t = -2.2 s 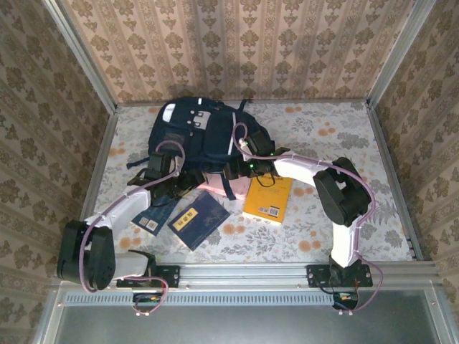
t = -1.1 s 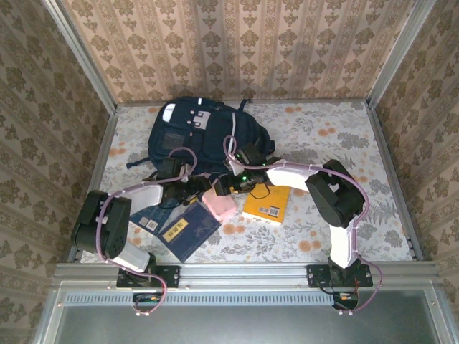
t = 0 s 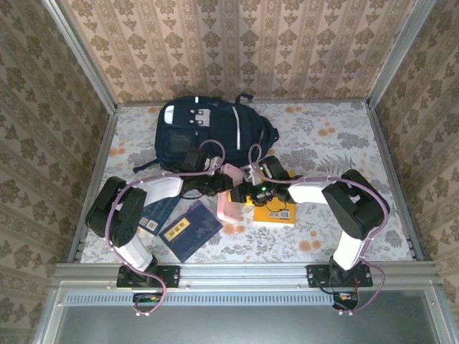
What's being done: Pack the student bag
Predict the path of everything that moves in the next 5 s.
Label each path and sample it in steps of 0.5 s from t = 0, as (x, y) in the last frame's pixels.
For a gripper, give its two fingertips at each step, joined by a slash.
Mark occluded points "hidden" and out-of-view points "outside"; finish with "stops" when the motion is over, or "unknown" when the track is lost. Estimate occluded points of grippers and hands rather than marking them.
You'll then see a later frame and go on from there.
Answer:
navy backpack: (212, 134) (212, 134) (212, 134) (212, 134) (212, 134) (212, 134) (212, 134) (212, 134) (212, 134) (214, 136) (220, 140)
pink pencil case: (230, 193) (229, 186) (219, 146) (224, 143) (229, 141) (246, 145) (284, 159) (299, 167) (299, 169) (294, 168) (279, 162)
robot's left gripper: (229, 189)/(234, 187) (228, 182)/(232, 180) (216, 143)/(218, 139) (217, 132)/(218, 128) (219, 135)/(219, 131) (213, 139)/(219, 129) (228, 118)/(241, 113) (234, 122)/(243, 118) (240, 127)/(245, 125) (239, 125)/(239, 125) (230, 106)/(230, 106)
robot's right gripper: (229, 199)/(240, 201) (236, 191)/(248, 194) (240, 157)/(246, 167) (235, 148)/(235, 161) (236, 146)/(236, 151) (267, 146)/(268, 150) (303, 167)/(306, 172) (304, 172)/(307, 177) (306, 174)/(309, 178) (306, 173)/(310, 178) (294, 167)/(299, 171)

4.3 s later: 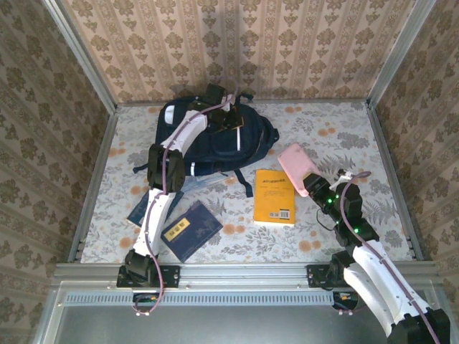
navy backpack: (212, 134) (217, 138) (223, 142) (228, 144) (228, 140) (226, 137) (220, 134) (215, 133) (208, 128) (202, 123) (203, 130)
pink pencil case: (300, 170) (285, 164) (270, 158) (254, 153) (242, 150) hidden hidden hidden hidden hidden hidden
robot's left gripper: (242, 125)/(242, 125) (231, 110)/(231, 110) (235, 115)/(235, 115) (229, 109)/(229, 109) (227, 103)/(227, 103) (222, 98)/(222, 98) (212, 94)/(212, 94) (214, 97)/(214, 97) (202, 79)/(202, 79) (209, 87)/(211, 85) (189, 113)/(196, 107)
robot's right gripper: (306, 175)/(309, 179) (304, 167)/(308, 171) (275, 161)/(279, 164) (263, 154)/(267, 157) (231, 147)/(236, 150) (203, 141)/(212, 148) (220, 136)/(235, 144) (254, 151)/(270, 154) (248, 170)/(259, 170) (233, 166)/(241, 166) (231, 170)/(236, 170)

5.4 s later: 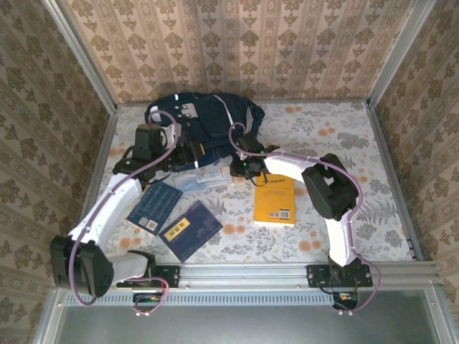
clear plastic stationery case: (203, 180) (204, 180) (220, 175) (228, 178) (231, 178) (233, 179) (236, 176) (234, 165) (232, 155) (232, 152) (248, 154)
robot's left gripper: (194, 155)/(203, 150) (188, 174)/(198, 170) (193, 185)/(203, 176) (208, 188)/(217, 176) (215, 193)/(222, 176) (228, 182)/(230, 172) (229, 174)/(230, 173) (227, 151)/(227, 150) (227, 146)/(227, 145) (228, 145)/(228, 145) (225, 152)/(230, 143)
robot's right gripper: (233, 171)/(239, 172) (234, 172)/(234, 172) (249, 165)/(250, 165) (259, 173)/(259, 174) (259, 175)/(260, 175) (261, 184)/(261, 184) (263, 184)/(265, 187) (262, 172)/(270, 182) (256, 164)/(259, 170) (248, 161)/(249, 164) (256, 162)/(257, 163)

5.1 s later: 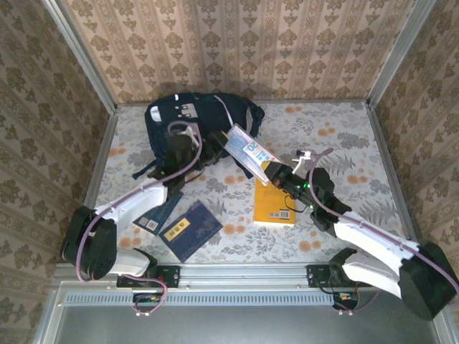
navy backpack: (202, 130) (202, 130) (203, 130) (205, 130) (212, 131) (223, 136) (224, 140) (224, 138) (225, 136) (225, 133) (219, 132)
clear plastic stationery case: (252, 155) (276, 166) (287, 170) (290, 171) (291, 172) (286, 170) (269, 157) (261, 146) hidden hidden hidden
robot's left gripper: (220, 147)/(227, 137) (214, 117)/(225, 110) (224, 110)/(233, 104) (236, 117)/(238, 115) (238, 122)/(238, 122) (227, 111)/(227, 111) (224, 114)/(224, 114) (225, 108)/(225, 108) (226, 105)/(226, 105) (224, 101)/(224, 101) (213, 97)/(213, 97)
robot's right gripper: (263, 164)/(263, 164) (288, 174)/(288, 175) (294, 179)/(295, 180) (296, 180)/(297, 180) (299, 181)/(300, 181) (293, 176)/(294, 177) (273, 165)/(274, 166) (257, 140)/(258, 140) (222, 125)/(224, 128) (212, 123)/(222, 134) (236, 125)/(248, 134)

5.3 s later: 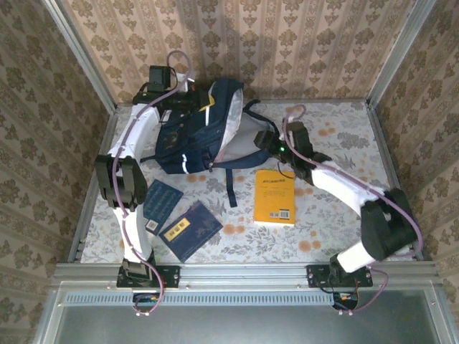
yellow book: (275, 198) (275, 198) (275, 198) (275, 198) (275, 198) (274, 199) (275, 198) (276, 196) (277, 194) (271, 187) (260, 176)
robot's left gripper: (214, 102)/(214, 102) (227, 134)/(230, 132) (244, 150)/(253, 148) (249, 184)/(260, 183) (253, 189)/(263, 188) (256, 189)/(264, 188) (258, 188)/(261, 187) (260, 189)/(263, 188) (256, 190)/(263, 188) (245, 174)/(256, 171) (234, 166)/(243, 166)
robot's right gripper: (257, 137)/(270, 143) (281, 168)/(295, 173) (289, 182)/(307, 188) (289, 189)/(307, 196) (281, 191)/(296, 197) (280, 189)/(293, 197) (283, 185)/(292, 195) (277, 183)/(283, 191) (282, 191)/(284, 193) (280, 175)/(282, 177) (267, 159)/(267, 160)

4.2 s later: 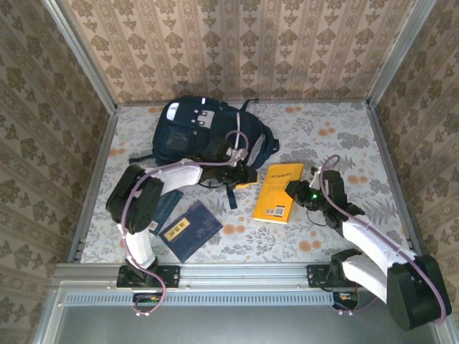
yellow book: (278, 193) (267, 182) (255, 171) (250, 169) (251, 170) (248, 154) (251, 145) (253, 135) (255, 127) (255, 126) (278, 136)
robot's left gripper: (250, 185)/(259, 182) (236, 167)/(248, 165) (236, 165)/(241, 166) (237, 163)/(237, 165) (242, 168)/(242, 168) (239, 152)/(239, 152) (246, 129)/(246, 129) (246, 129)/(246, 129) (245, 129)/(245, 129) (246, 129)/(246, 129) (239, 134)/(241, 130)
robot's right gripper: (284, 187)/(286, 189) (274, 166)/(275, 167) (263, 159)/(263, 160) (261, 162)/(262, 162) (262, 164)/(262, 164) (263, 166)/(266, 165) (257, 155)/(260, 154) (259, 151)/(260, 152) (268, 147)/(270, 147) (269, 143)/(270, 144) (282, 147)/(283, 148)

